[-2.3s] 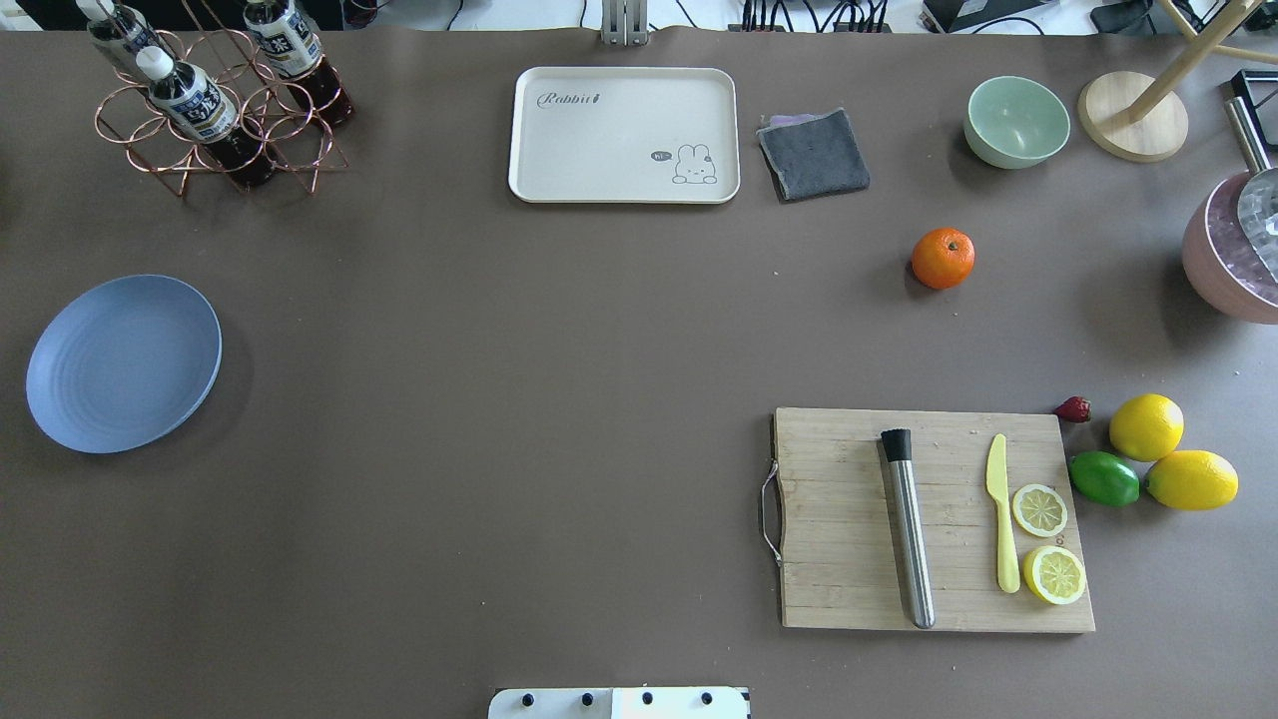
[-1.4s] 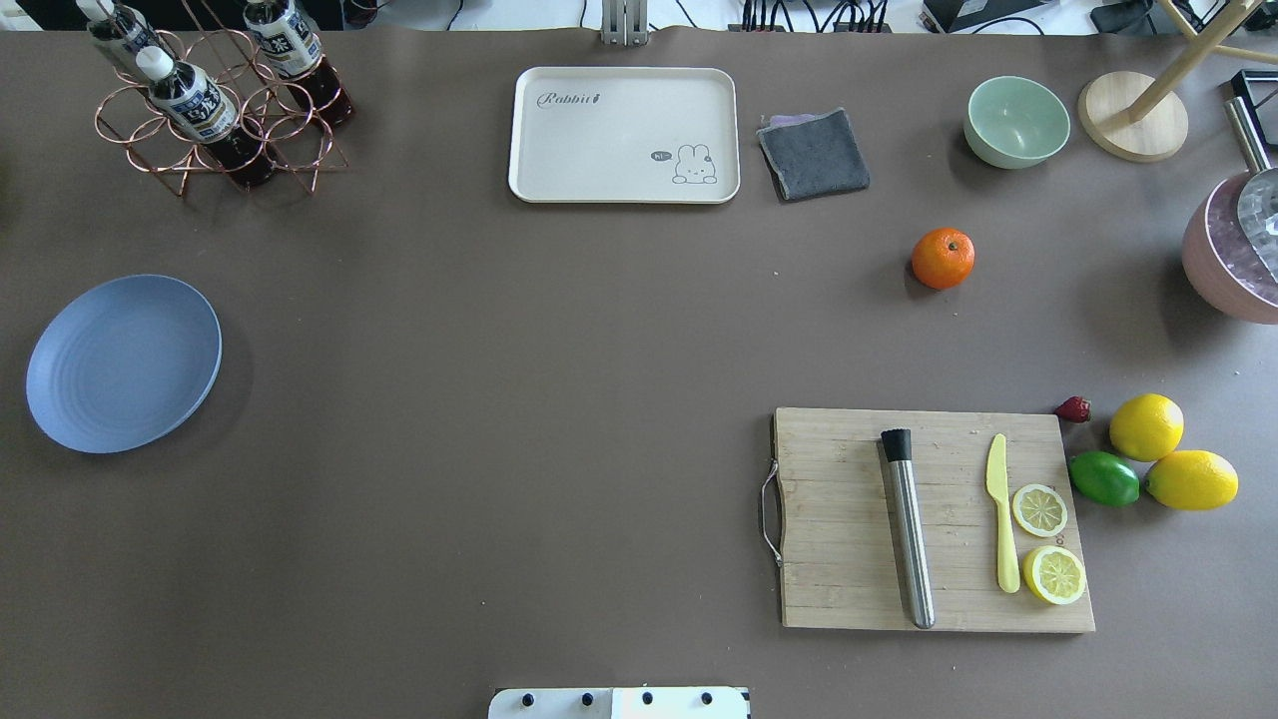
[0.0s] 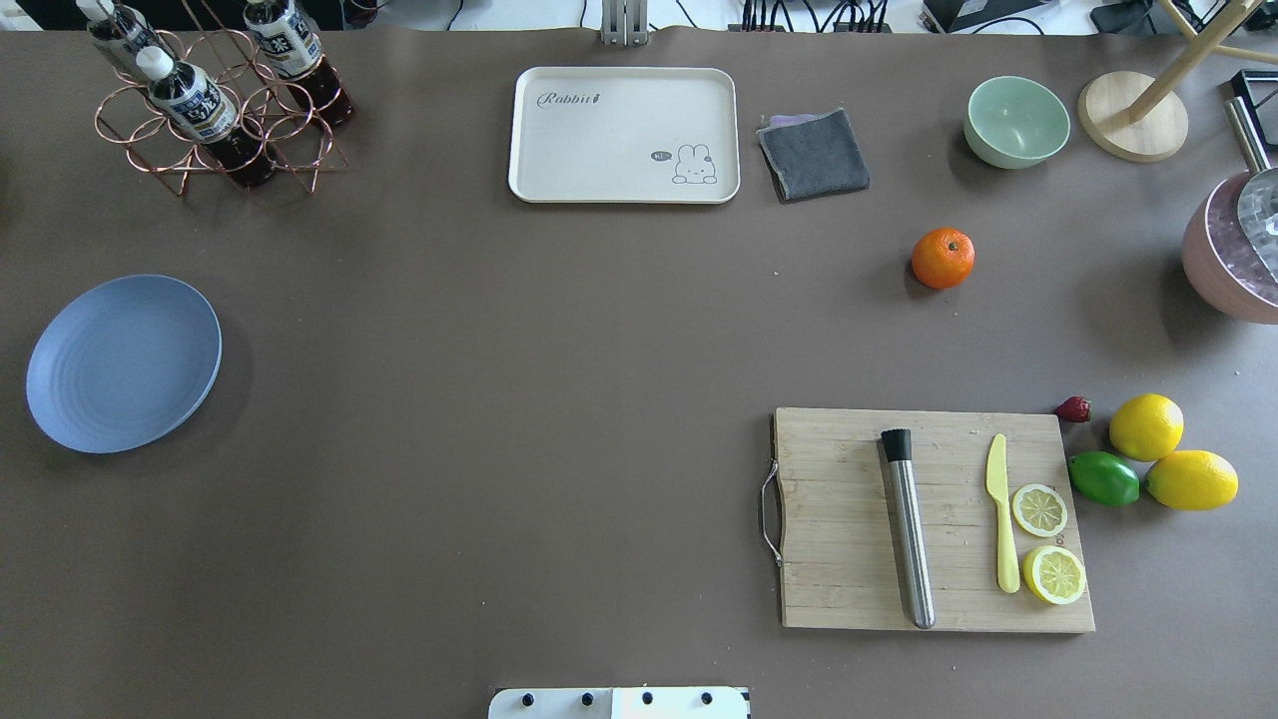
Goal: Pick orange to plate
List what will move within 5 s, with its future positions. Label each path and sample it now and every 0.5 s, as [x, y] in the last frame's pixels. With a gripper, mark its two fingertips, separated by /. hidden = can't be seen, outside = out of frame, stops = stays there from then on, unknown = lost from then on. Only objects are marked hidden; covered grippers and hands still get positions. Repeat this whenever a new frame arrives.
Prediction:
blue plate: [124, 364] [124, 364] [124, 364] [124, 364] [124, 364] [124, 364] [124, 364] [124, 364] [132, 353] [153, 322] [174, 292]
robot's left gripper: outside outside outside outside outside outside/[17, 341] outside/[34, 355] [9, 352]/[44, 360] [24, 357]/[44, 362] [42, 356]/[44, 356] [79, 299]/[81, 299]
robot's right gripper: outside outside outside outside [1276, 238]/outside [1182, 231]/[1267, 228] [1125, 233]/[1206, 233] stops

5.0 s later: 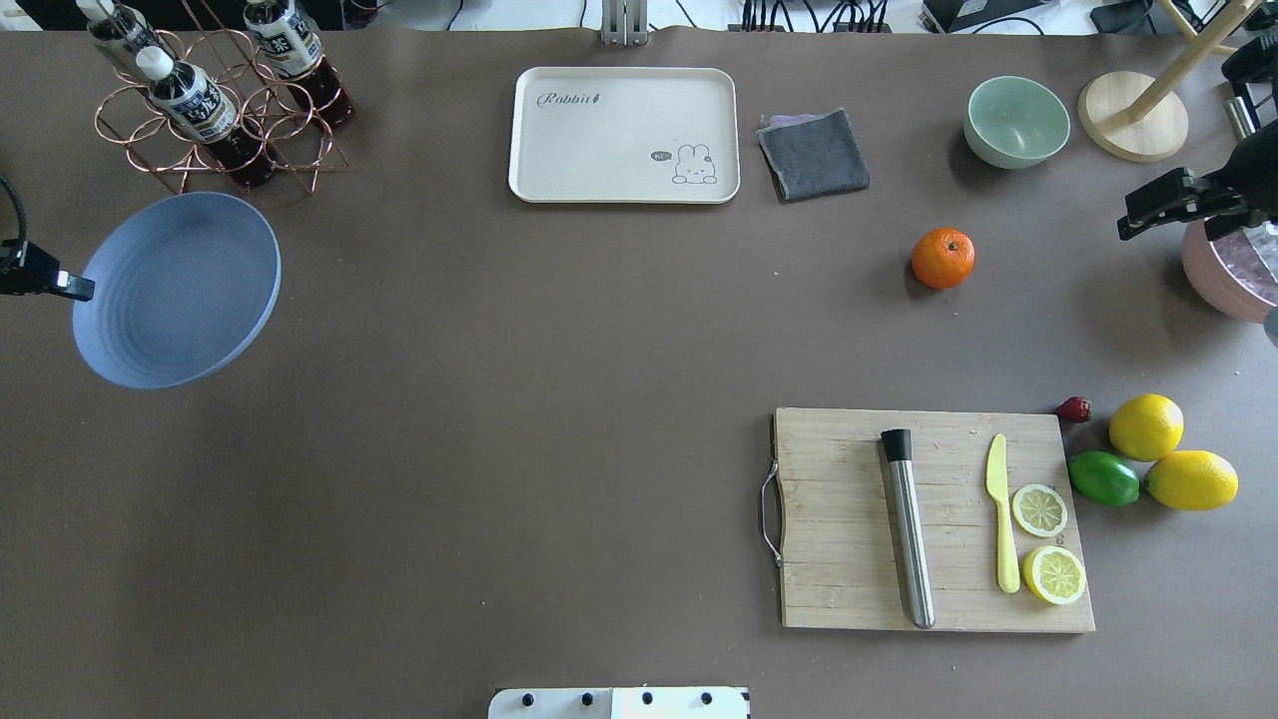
blue plate: [176, 290] [399, 295] [565, 329] [624, 342] [636, 346] stops
robot's left gripper: [91, 295]/[93, 295] [306, 302]/[308, 301] [476, 340]/[478, 339] [531, 353]/[533, 352] [515, 342]/[546, 336] [300, 263]/[369, 260] outside/[57, 200] outside outside outside outside
robot's right gripper: [1123, 231]/[1204, 232] [1122, 231]/[1203, 231] [1120, 230]/[1201, 230] [1118, 232]/[1199, 232] [1117, 232]/[1198, 232] [1103, 237]/[1184, 237] [1029, 227]/[1107, 228] [957, 227]/[1032, 227] [921, 235]/[990, 233] [913, 254]/[980, 250] [911, 260]/[975, 257]

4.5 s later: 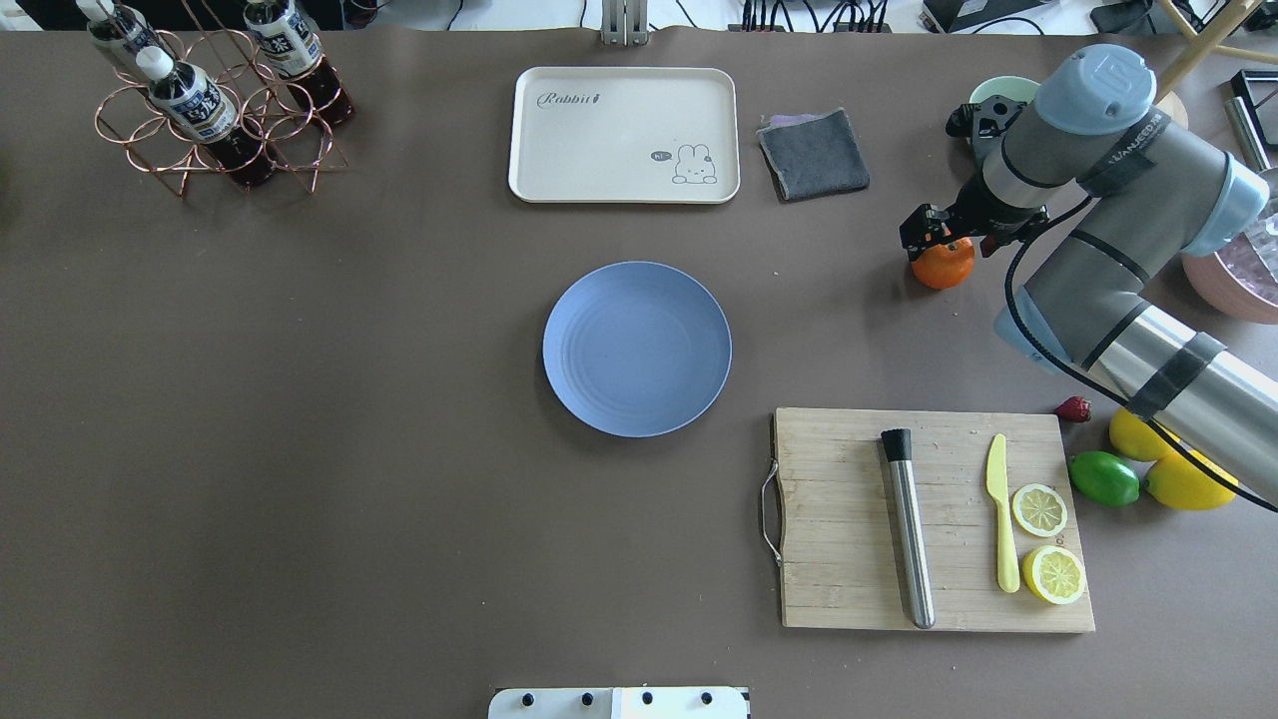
orange: [943, 258] [943, 258] [886, 250] [723, 298] [631, 338] stops
robot's right gripper: [913, 254]/[980, 250] [911, 260]/[975, 257] [862, 244]/[916, 248] [687, 282]/[743, 299] [604, 330]/[658, 349] [604, 336]/[659, 354] [624, 283]/[696, 302] [805, 210]/[883, 218] [1096, 207]/[1175, 196] outside outside

